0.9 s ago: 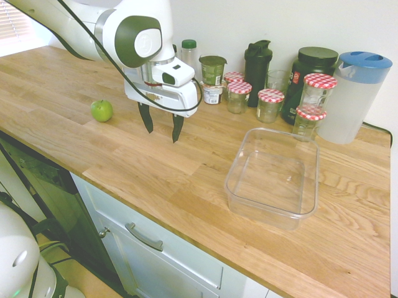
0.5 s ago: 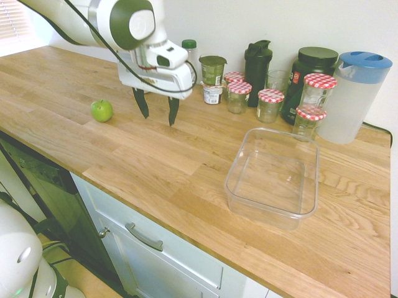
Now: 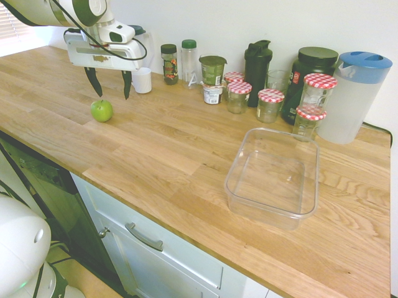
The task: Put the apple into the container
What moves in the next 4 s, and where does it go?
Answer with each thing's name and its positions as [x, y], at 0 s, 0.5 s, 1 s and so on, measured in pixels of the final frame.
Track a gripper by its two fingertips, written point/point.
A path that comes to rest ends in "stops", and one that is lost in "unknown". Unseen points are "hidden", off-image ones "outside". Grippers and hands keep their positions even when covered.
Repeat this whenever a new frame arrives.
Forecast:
green apple: [101, 110] [101, 110] [101, 110] [102, 110] [120, 103] [186, 73] [250, 113] [268, 148] [266, 159]
gripper: [129, 97]/[105, 94] [111, 100]/[87, 100] [113, 107]/[89, 108] [115, 112]/[92, 113] [120, 105]/[102, 105] [191, 74]/[173, 71] [267, 120]/[245, 109] [278, 159]/[257, 146] [275, 172]/[255, 157]

